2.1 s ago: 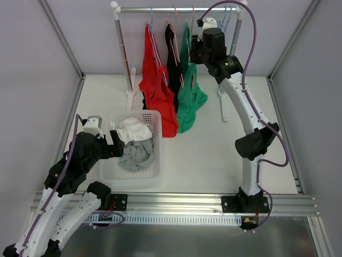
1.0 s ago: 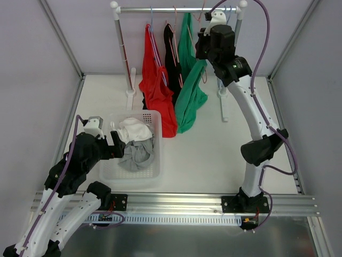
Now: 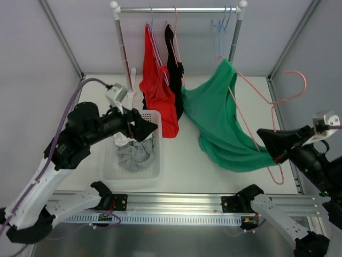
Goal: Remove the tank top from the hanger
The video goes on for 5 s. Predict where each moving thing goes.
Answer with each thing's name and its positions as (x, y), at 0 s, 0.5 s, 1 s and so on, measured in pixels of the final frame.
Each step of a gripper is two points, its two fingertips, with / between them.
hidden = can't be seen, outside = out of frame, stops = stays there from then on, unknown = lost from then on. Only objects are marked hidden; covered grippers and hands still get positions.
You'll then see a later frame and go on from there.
green tank top: (222, 121) (231, 150) (227, 147) (222, 146) (217, 156) (210, 159) stops
pink hanger: (262, 115) (272, 143) (261, 147) (262, 155) (262, 114) (262, 90) (234, 80) (212, 50) (215, 41) (210, 45) (211, 46)
robot's left gripper: (142, 115)/(158, 125) (215, 100)/(234, 117) (216, 101)/(216, 101) (194, 94)/(195, 95) (219, 157)/(219, 158) (200, 173)/(201, 175) (164, 151)/(183, 158) (135, 155)/(153, 166) (132, 158)/(150, 170) (133, 159)/(150, 172) (130, 158)/(147, 170)
robot's right gripper: (259, 129)/(259, 129) (270, 161)/(270, 161) (263, 163)/(263, 163) (265, 176)/(265, 176) (258, 139)/(258, 139) (257, 101)/(257, 101) (229, 97)/(229, 97) (209, 62)/(209, 62) (211, 50)/(211, 50) (207, 55)/(208, 55) (204, 56)/(216, 58)

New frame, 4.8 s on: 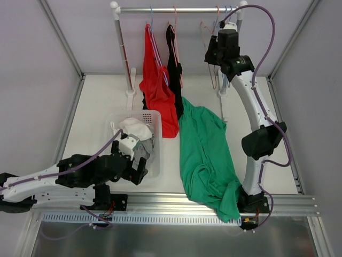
green tank top: (208, 160) (208, 160) (208, 160) (208, 160) (208, 160) (208, 162) (208, 170) (207, 178) (206, 181) (206, 184) (202, 179)
robot's left gripper: (130, 159)/(147, 171) (132, 156)/(150, 168) (169, 134)/(188, 146) (197, 123)/(213, 132) (195, 123)/(211, 129) (201, 133)/(216, 139) (204, 152)/(217, 162) (198, 164)/(212, 175) (200, 176)/(213, 188) (202, 185)/(214, 198) (204, 187)/(205, 188)
robot's right gripper: (207, 55)/(211, 56) (208, 64)/(227, 67) (231, 99)/(253, 99) (272, 150)/(295, 149) (256, 157)/(277, 154) (257, 160)/(279, 156) (257, 160)/(278, 156) (256, 161)/(276, 157) (254, 162)/(274, 158) (253, 163)/(272, 158) (253, 165)/(272, 159)

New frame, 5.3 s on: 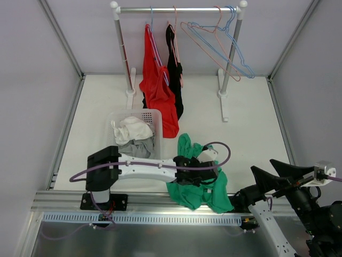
green tank top: (199, 176) (188, 142) (153, 116) (129, 118) (132, 132) (135, 139) (135, 138) (135, 138) stops
robot's left gripper: (195, 175)/(197, 176) (187, 137)/(189, 138) (140, 102)/(142, 102) (122, 111)/(124, 111) (126, 125)/(127, 125) (139, 137)/(140, 136) (138, 136)/(139, 136) (118, 126)/(137, 123) (94, 130)/(116, 127) (97, 144)/(118, 142) (100, 143)/(121, 141)
robot's right gripper: (254, 166)/(272, 159) (254, 165)/(273, 159) (253, 162)/(271, 156) (252, 161)/(270, 155) (250, 160)/(268, 154) (246, 159)/(264, 153) (243, 158)/(260, 153) (238, 154)/(254, 147) (199, 102)/(216, 99) (177, 59)/(191, 55) (175, 55)/(180, 53)

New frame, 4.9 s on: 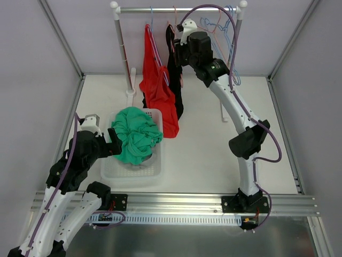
black tank top: (173, 78) (173, 76) (175, 73) (184, 70) (204, 79) (229, 90) (243, 115) (232, 157) (232, 163) stops
pink hanger: (176, 49) (176, 46) (181, 42) (199, 39) (226, 43) (261, 51) (277, 84) (249, 136) (255, 148) (258, 149) (255, 150)
red tank top: (158, 90) (158, 90) (158, 90) (157, 90) (166, 96) (172, 98) (173, 95) stops
robot's left gripper: (100, 143)/(121, 141) (101, 143)/(121, 141) (101, 143)/(121, 141) (101, 143)/(121, 141) (101, 143)/(121, 141) (101, 143)/(121, 141) (103, 143)/(123, 142) (139, 125)/(153, 131) (204, 113)/(219, 126) (217, 112)/(225, 119) (220, 116)/(221, 116)
robot's right gripper: (175, 55)/(181, 53) (178, 51)/(178, 51) (183, 47)/(183, 47) (202, 38)/(202, 38) (221, 48)/(222, 48) (272, 59)/(272, 59) (302, 94)/(302, 94) (257, 148)/(257, 148) (268, 158)/(268, 158) (273, 160)/(273, 160) (270, 160)/(270, 160)

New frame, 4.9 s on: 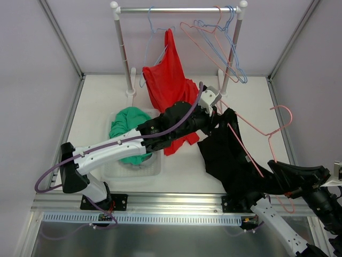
black tank top: (234, 162) (224, 151) (223, 156) (223, 161) (219, 164) stops
pink hanger: (258, 148) (241, 158) (245, 143) (234, 102) (257, 81) (244, 86) (214, 63) (213, 43) (208, 45) stops
robot's left gripper: (223, 117)/(224, 117) (183, 98)/(183, 98) (183, 112)/(184, 112) (215, 162)/(215, 162) (203, 184)/(203, 184) (175, 152)/(194, 162) (144, 135)/(164, 141) (131, 150)/(148, 159) (130, 152)/(148, 161) (136, 152)/(153, 161) (170, 144)/(188, 155)
robot's right gripper: (271, 160)/(271, 160) (253, 169)/(253, 168) (261, 162)/(261, 161) (238, 121)/(238, 121) (262, 101)/(263, 101) (243, 95)/(243, 95) (215, 66)/(215, 66) (213, 42)/(213, 42) (209, 51)/(209, 51) (204, 58)/(219, 60) (233, 99)/(254, 100)

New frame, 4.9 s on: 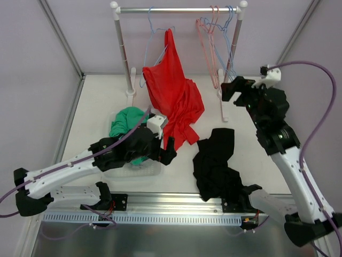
green tank top: (135, 135) (135, 135) (135, 135) (135, 135) (135, 135) (135, 135) (135, 135) (136, 135) (138, 132) (139, 131) (139, 130)
black tank top: (217, 165) (217, 165) (221, 169) (222, 174) (193, 161) (160, 133) (137, 131) (133, 147) (135, 150) stops
robot's left gripper: (159, 144)/(176, 154) (202, 153)/(217, 167) (216, 169)/(227, 182) (220, 178)/(221, 178) (194, 155)/(195, 155) (162, 120)/(163, 120) (123, 121)/(125, 121) (130, 143)/(131, 143) (135, 154)/(136, 154) (121, 142)/(139, 141) (81, 127)/(102, 116)
robot's right gripper: (223, 84)/(244, 86) (246, 149)/(266, 142) (244, 175)/(261, 162) (242, 177)/(260, 164) (245, 179)/(263, 165) (247, 177)/(265, 164) (248, 176)/(265, 162) (244, 174)/(260, 160) (239, 172)/(254, 159) (239, 173)/(254, 159) (239, 142)/(261, 140)

